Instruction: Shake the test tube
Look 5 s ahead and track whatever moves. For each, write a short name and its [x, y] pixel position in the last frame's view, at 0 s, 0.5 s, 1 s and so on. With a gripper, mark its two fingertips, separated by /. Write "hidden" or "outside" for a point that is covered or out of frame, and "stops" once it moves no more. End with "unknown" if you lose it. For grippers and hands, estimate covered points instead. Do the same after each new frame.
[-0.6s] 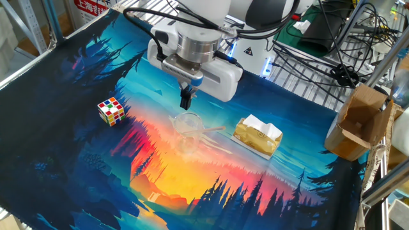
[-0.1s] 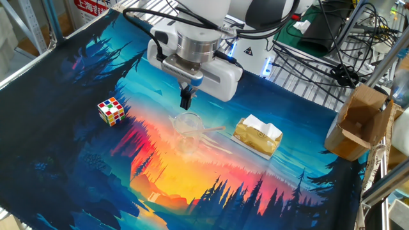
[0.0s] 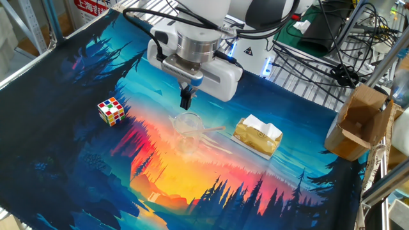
gripper: [186, 107]/[186, 107] [187, 106]/[187, 106] [188, 106]/[188, 106] [192, 102]/[192, 102] [195, 101]/[195, 101] [195, 101]/[195, 101] [195, 101]/[195, 101] [195, 101]/[196, 101] [194, 93]/[222, 113] [213, 101]/[242, 123] [215, 107]/[241, 133]

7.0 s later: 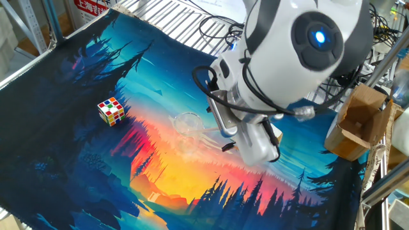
gripper: [211, 113]/[224, 147] [210, 114]/[222, 148] [209, 115]/[221, 149] [209, 115]/[221, 149] [209, 115]/[221, 149] [215, 132]/[215, 132] stops

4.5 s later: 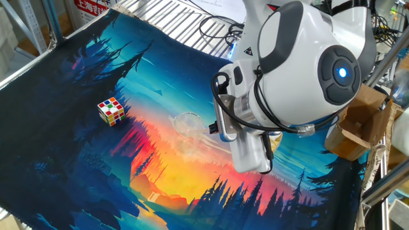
gripper: [213, 129]/[213, 129] [213, 129]/[213, 129] [213, 130]/[213, 130] [213, 129]/[213, 129] [213, 129]/[213, 129] [213, 130]/[213, 130] [213, 130]/[213, 130] [213, 130]/[213, 130] [213, 130]/[213, 130] [212, 111]/[220, 146] [216, 110]/[225, 145]

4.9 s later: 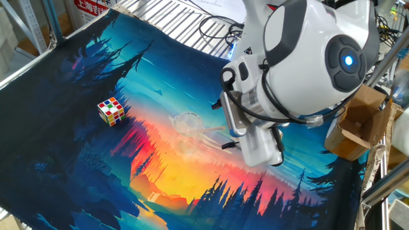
clear glass test tube: [203, 131] [203, 131] [203, 131] [203, 131] [203, 131] [204, 130] [204, 130] [208, 125] [208, 113] [206, 101] [203, 90]
gripper: [215, 110]/[224, 145] [216, 110]/[225, 145] [216, 110]/[225, 145] [216, 110]/[225, 145] [216, 110]/[225, 145] [216, 110]/[225, 145] [219, 122]/[222, 133] [224, 120]/[224, 121] [227, 104]/[228, 106] [218, 86]/[219, 88] [214, 70]/[215, 71]

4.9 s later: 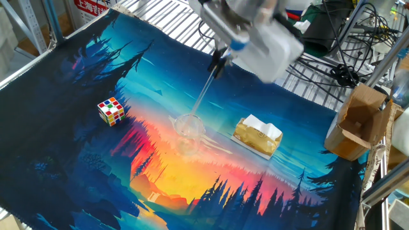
clear glass test tube: [204, 91] [202, 88] [200, 85] [198, 83] [210, 88] [208, 87] [204, 86] [213, 90] stops
gripper: [214, 70]/[215, 72] [213, 65]/[214, 66] [212, 60]/[213, 61] [210, 57]/[211, 59] [215, 59]/[216, 60] [219, 55]/[221, 57] [213, 54]/[215, 55] [222, 56]/[223, 57] stops

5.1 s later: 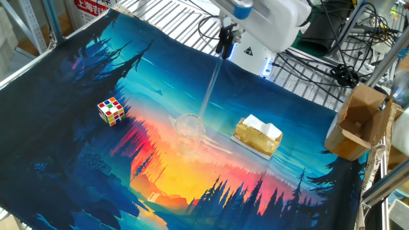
clear glass test tube: [211, 88] [196, 80] [216, 88] [230, 91] [216, 88] [197, 80] [199, 81] [214, 88] [217, 92] [210, 88] [205, 88]
gripper: [221, 53]/[223, 55] [212, 50]/[214, 51] [222, 52]/[223, 53] [249, 61]/[250, 62] [230, 56]/[232, 58] [200, 46]/[202, 48] [205, 46]/[207, 47] [228, 53]/[229, 54] [235, 63]/[236, 64] [216, 55]/[218, 56] [211, 60]/[213, 61]

